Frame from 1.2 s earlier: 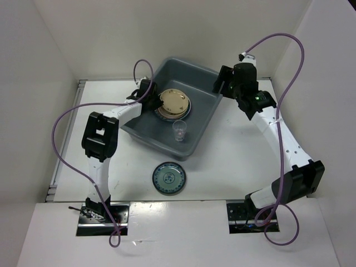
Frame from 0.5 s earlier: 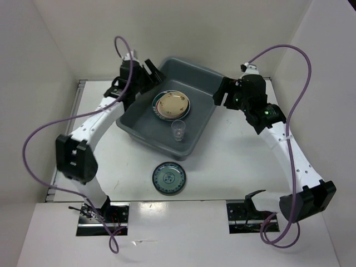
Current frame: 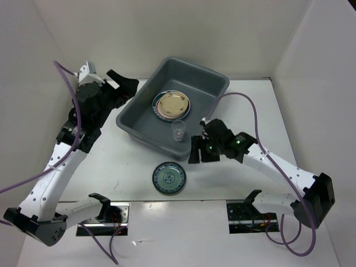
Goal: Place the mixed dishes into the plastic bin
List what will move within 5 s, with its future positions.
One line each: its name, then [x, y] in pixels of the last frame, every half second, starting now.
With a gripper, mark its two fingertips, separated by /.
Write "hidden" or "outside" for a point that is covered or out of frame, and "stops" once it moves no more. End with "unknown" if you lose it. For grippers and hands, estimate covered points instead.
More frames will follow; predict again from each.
blue-green patterned plate: [169, 178] [169, 178] [169, 178] [169, 178] [169, 178] [171, 178] [165, 187] [175, 139] [185, 92] [178, 93] [174, 98]
robot's left gripper: [125, 90]/[138, 80] [125, 107]/[141, 98] [119, 107]/[136, 99] [118, 107]/[135, 99] [119, 108]/[136, 100] [117, 107]/[134, 100] [113, 108]/[131, 100] [98, 103]/[117, 93] [99, 101]/[117, 92] [100, 102]/[119, 94] [104, 114]/[123, 106]
robot's right gripper: [189, 161]/[201, 160] [191, 188]/[202, 191] [189, 187]/[196, 193] [187, 183]/[194, 190] [180, 180]/[182, 183] [185, 182]/[185, 182] [177, 199]/[177, 199] [187, 134]/[187, 134] [199, 94]/[199, 94] [187, 96]/[187, 96] [185, 101]/[185, 101]

